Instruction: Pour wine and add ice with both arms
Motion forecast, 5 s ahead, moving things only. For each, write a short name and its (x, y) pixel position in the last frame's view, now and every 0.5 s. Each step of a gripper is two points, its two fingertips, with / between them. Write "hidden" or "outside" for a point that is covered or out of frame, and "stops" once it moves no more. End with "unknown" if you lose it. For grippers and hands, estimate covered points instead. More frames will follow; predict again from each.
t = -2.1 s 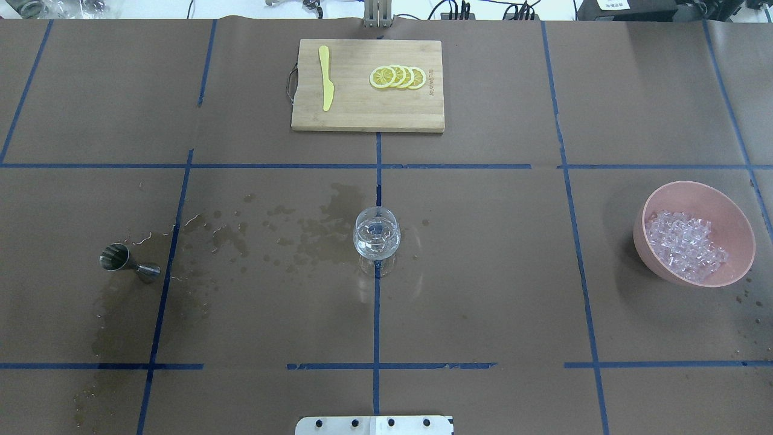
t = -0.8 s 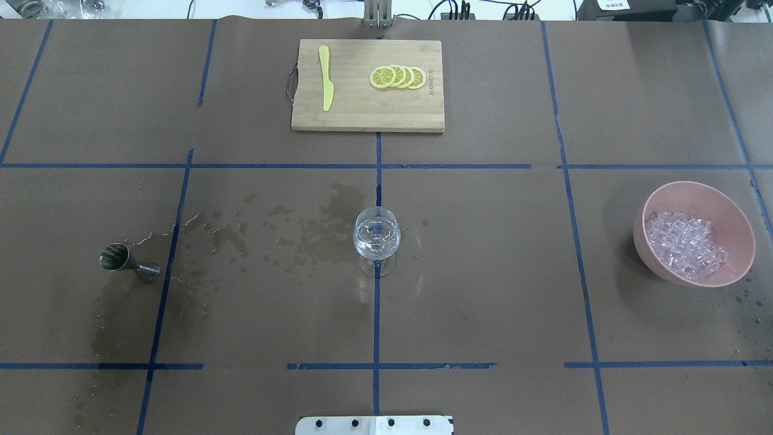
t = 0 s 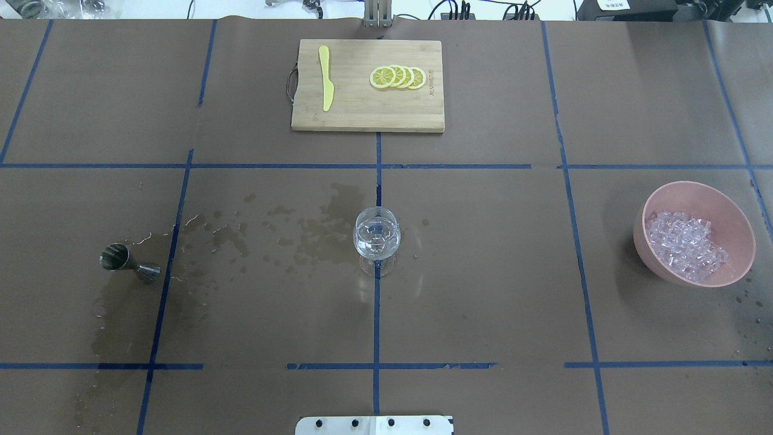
steel jigger: (128, 262) (128, 262) (128, 262) (128, 262) (128, 262) (128, 262) (128, 262) (128, 262) (128, 262) (124, 254) (123, 245)
robot's left gripper: outside (57, 176)/(92, 189) (87, 221)/(132, 231) (81, 243)/(129, 249) (83, 259)/(132, 265) (98, 266)/(145, 273) (106, 263)/(153, 269) (120, 264)/(163, 269) (135, 259)/(149, 261) (132, 254)/(142, 255) (130, 241)/(140, 243)

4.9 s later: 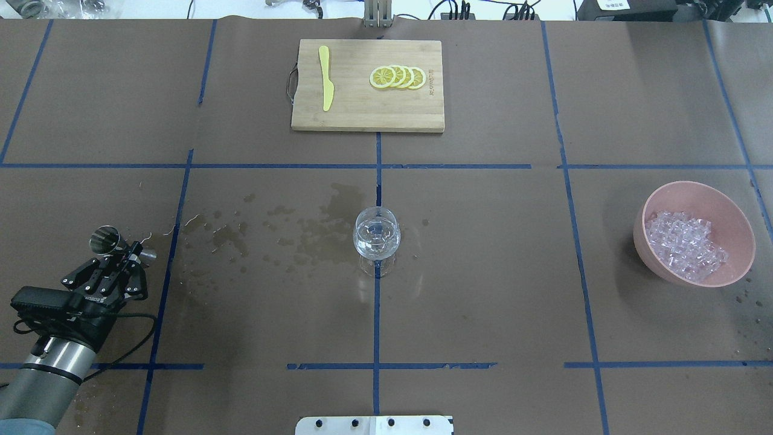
steel jigger: (121, 247) (146, 237) (198, 232) (218, 225) (250, 218) (305, 205) (328, 205) (336, 207) (337, 207) (336, 206) (334, 201)
robot's left gripper: (129, 243)/(140, 245) (153, 231)/(164, 234) (208, 227)/(220, 230) (227, 221)/(239, 224) (260, 210)/(272, 214) (303, 199)/(315, 204) (317, 196)/(327, 203) (327, 196)/(335, 204) (330, 194)/(337, 203) (333, 195)/(337, 204) (331, 187)/(332, 196)
robot's right gripper: outside outside (733, 169)/outside (690, 207)/(732, 207) (687, 209)/(730, 209) (693, 205)/(738, 204) stops

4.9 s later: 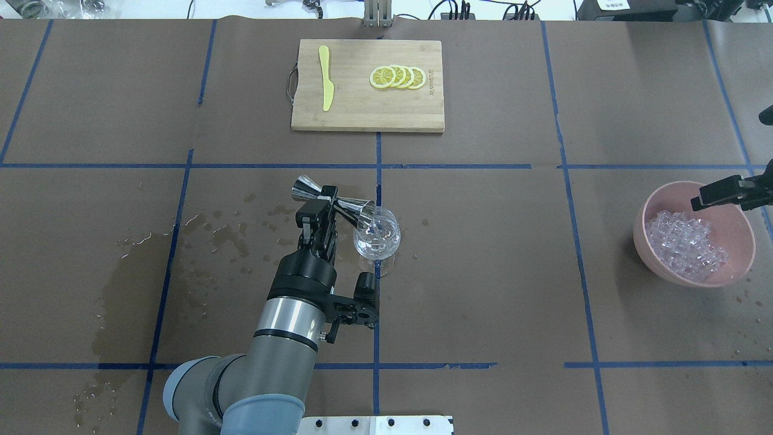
steel jigger: (335, 202) (332, 197) (339, 194) (338, 185) (224, 189) (122, 202) (78, 220) (39, 238) (31, 249) (44, 258) (56, 265)
robot's left gripper: (331, 189)/(333, 197) (329, 183)/(329, 191) (339, 179)/(336, 187) (326, 162)/(327, 171) (221, 173)/(229, 180) (88, 193)/(101, 200) (48, 222)/(60, 228) (40, 236)/(51, 241) (42, 242)/(53, 247) (57, 254)/(67, 258) (68, 261)/(77, 266)

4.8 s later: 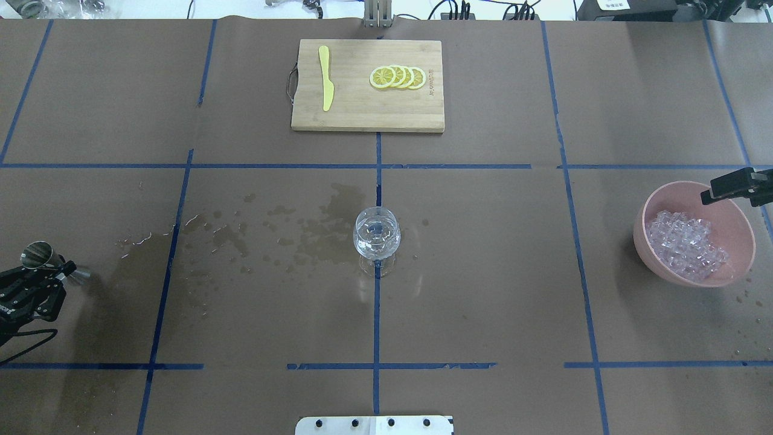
steel jigger: (54, 263) (58, 267) (60, 268) (62, 270) (64, 272) (64, 276) stops
robot's left gripper: (65, 259)/(74, 264) (70, 263)/(78, 267) (71, 264)/(79, 269) (73, 266)/(82, 271) (75, 268)/(84, 273) (71, 269)/(90, 280) (61, 289)/(93, 314) (21, 311)/(50, 343) outside outside outside
robot's right gripper: (705, 199)/(750, 201) (706, 199)/(751, 201) (706, 199)/(752, 201) (706, 200)/(752, 201) (707, 200)/(752, 202) (707, 200)/(753, 202) (708, 199)/(753, 201) (713, 200)/(759, 202) (720, 215)/(766, 217) (696, 227)/(742, 229) (676, 231)/(722, 235)

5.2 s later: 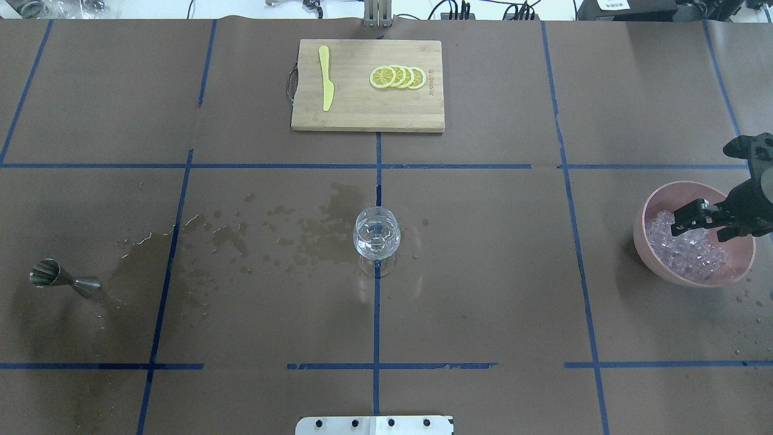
clear ice cube: (692, 240) (692, 240) (693, 241) (691, 212) (643, 154) (522, 158) (417, 198) (378, 218) (376, 227) (376, 231) (377, 233)
robot's right gripper: (674, 232)/(718, 237) (676, 234)/(712, 239) (686, 239)/(699, 241) (683, 213)/(695, 216) (622, 142)/(634, 147) (498, 146)/(511, 153) (403, 196)/(416, 204) (369, 212)/(382, 220) (361, 211)/(387, 226) (390, 198)/(440, 228) (484, 175)/(536, 200)

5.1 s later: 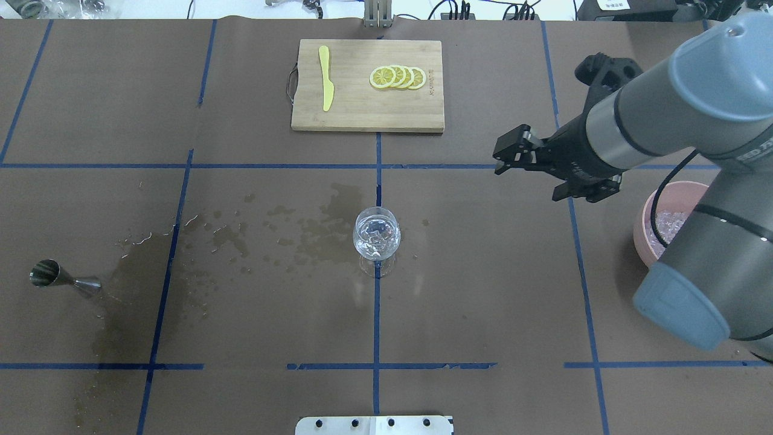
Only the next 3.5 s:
robot's right gripper: (499, 171)/(551, 195) (619, 157)/(674, 167) (732, 159)/outside outside outside outside outside outside

